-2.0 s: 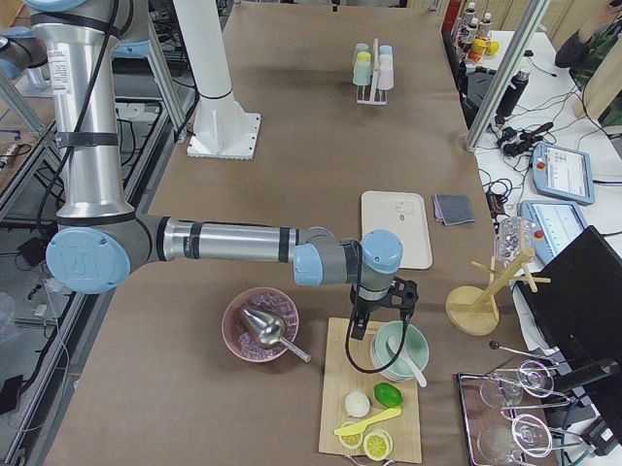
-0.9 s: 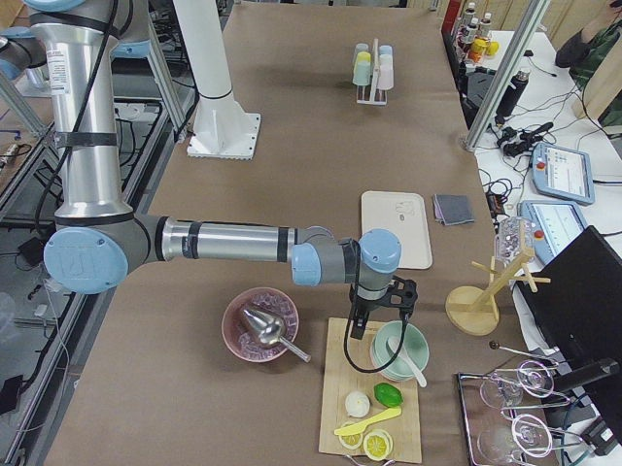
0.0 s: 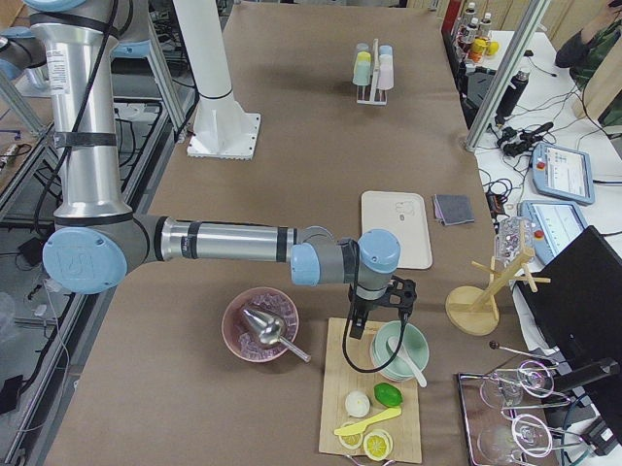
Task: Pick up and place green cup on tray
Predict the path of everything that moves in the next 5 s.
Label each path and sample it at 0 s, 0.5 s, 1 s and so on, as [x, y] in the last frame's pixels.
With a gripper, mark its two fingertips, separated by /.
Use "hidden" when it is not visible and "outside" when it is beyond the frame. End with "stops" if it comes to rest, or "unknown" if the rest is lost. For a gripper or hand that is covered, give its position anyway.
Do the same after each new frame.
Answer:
robot's left gripper: outside/[333, 0] outside/[332, 0] outside/[333, 1] [340, 1]/[335, 10] [351, 15]/[341, 25] [357, 21]/[345, 31] [361, 33]/[348, 43] [357, 47]/[340, 59] [363, 51]/[343, 57] [366, 57]/[346, 59] [367, 67]/[348, 67]
robot's right gripper: [362, 301]/[356, 332] [362, 302]/[355, 333] [361, 301]/[354, 333] [361, 296]/[354, 327] [365, 288]/[360, 319] [376, 272]/[373, 300] [392, 245]/[391, 270] [401, 249]/[403, 274] [397, 251]/[400, 275] [394, 256]/[396, 275] [394, 259]/[395, 273]

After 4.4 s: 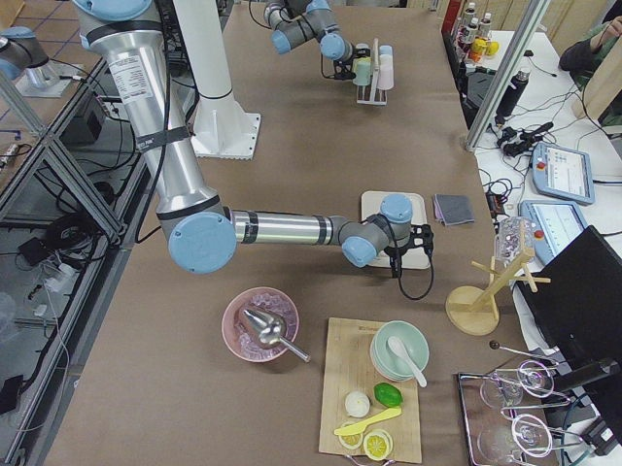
cream rectangular tray: [397, 229] [397, 229] [397, 229] [397, 229] [397, 229] [398, 229] [402, 227] [412, 221] [416, 205] [411, 184] [404, 163]
robot's left gripper: [365, 55]/[345, 57] [368, 66]/[349, 67] [365, 67]/[346, 64] [366, 69]/[348, 64] [366, 77]/[349, 72] [369, 79]/[352, 73] [370, 78]/[354, 72] [371, 77]/[356, 71] [374, 75]/[359, 69] [376, 72]/[361, 67] [375, 71]/[364, 66]
robot's right gripper: [394, 255]/[396, 275] [394, 259]/[395, 273] [393, 260]/[394, 273] [392, 263]/[393, 273] [392, 265]/[393, 273] [395, 267]/[395, 269] [405, 263]/[405, 264] [416, 255]/[416, 256] [420, 239]/[420, 240] [413, 212]/[413, 213] [400, 188]/[399, 190]

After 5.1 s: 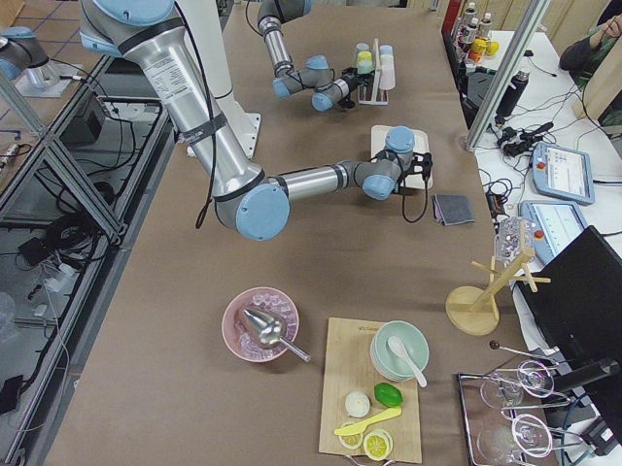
pale green cup: [365, 69] [363, 58] [358, 51] [347, 56] [346, 71] [350, 87] [363, 94] [374, 99] [380, 105] [375, 116] hidden
cream rectangular tray: [401, 156] [402, 151] [399, 146] [385, 142] stops
robot's left gripper: [375, 70]/[364, 66] [374, 60]/[362, 56] [369, 45]/[356, 41] [354, 50]/[341, 56] [348, 70]/[338, 82] [351, 81]/[343, 95] [365, 94]/[360, 107] [379, 100]/[376, 110] [384, 111]/[381, 120] [380, 123]/[378, 132] [378, 127]/[376, 138]
robot's right gripper: [397, 186]/[397, 187] [394, 180]/[394, 181] [388, 172]/[387, 173] [379, 169]/[379, 170] [377, 171]/[377, 172] [379, 168]/[379, 169] [380, 168]/[380, 169] [379, 163]/[378, 169] [382, 156]/[380, 177] [398, 164]/[396, 186] [391, 164]/[393, 184]

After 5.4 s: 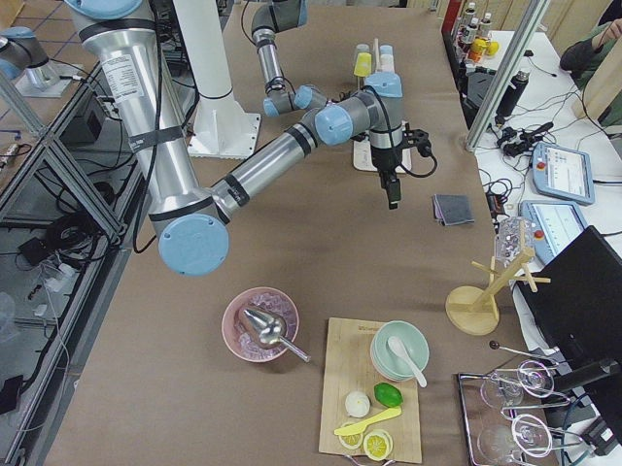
pale green cup: hidden hidden [392, 122] [389, 126] [385, 129] [381, 131] [378, 133] stops
robot's left gripper: [377, 128]/[375, 139] [384, 125]/[382, 136] [396, 123]/[395, 134] [394, 128]/[395, 139] [390, 131]/[391, 141] [388, 131]/[389, 141] [382, 130]/[383, 144] [382, 123]/[381, 137] [384, 118]/[380, 133] [395, 109]/[388, 125] [425, 83]/[418, 96]
robot's right gripper: [386, 189]/[394, 208] [390, 223]/[403, 244] [383, 259]/[391, 287] [361, 284]/[359, 319] [360, 285]/[357, 321] [360, 284]/[357, 319] [360, 283]/[358, 319] [361, 281]/[359, 316] [361, 278]/[359, 314] [355, 295]/[352, 331] [370, 293]/[368, 328]

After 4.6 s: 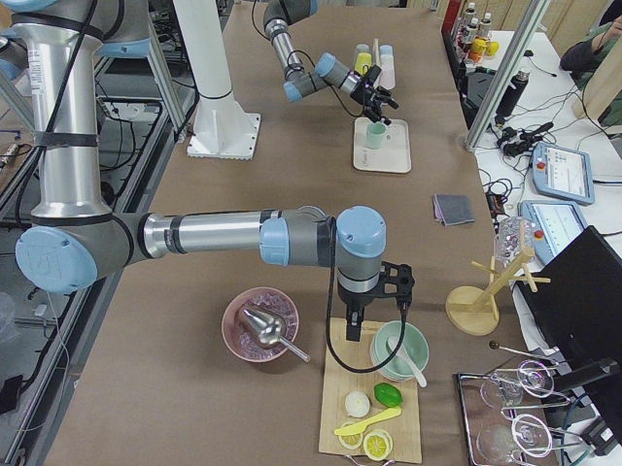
robot's left gripper: [399, 107]/[392, 122] [428, 77]/[421, 90] [422, 34]/[417, 47] outside/[399, 9] outside outside outside outside outside outside outside
robot's right gripper: [357, 297]/[354, 333] [373, 290]/[370, 325] [376, 284]/[375, 317] stops

